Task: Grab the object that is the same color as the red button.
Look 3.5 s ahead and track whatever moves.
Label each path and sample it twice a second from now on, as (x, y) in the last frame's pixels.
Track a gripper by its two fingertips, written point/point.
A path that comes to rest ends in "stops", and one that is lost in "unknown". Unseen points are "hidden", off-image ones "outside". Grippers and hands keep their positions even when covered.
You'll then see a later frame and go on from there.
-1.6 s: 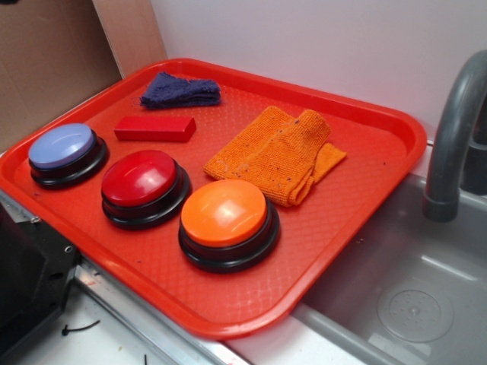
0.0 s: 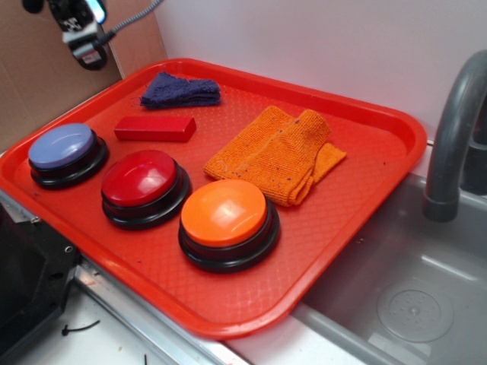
red rectangular block: (155, 129) (155, 129) (155, 129) (154, 125) (152, 119) (150, 112) (142, 60) (134, 9)
robot's right gripper: (109, 25)/(110, 59) (152, 60)/(134, 94) (168, 86)/(148, 118) (173, 113)/(154, 145) (171, 122)/(160, 146) (162, 119)/(158, 142) (154, 38)/(159, 62) (120, 3)/(150, 9)

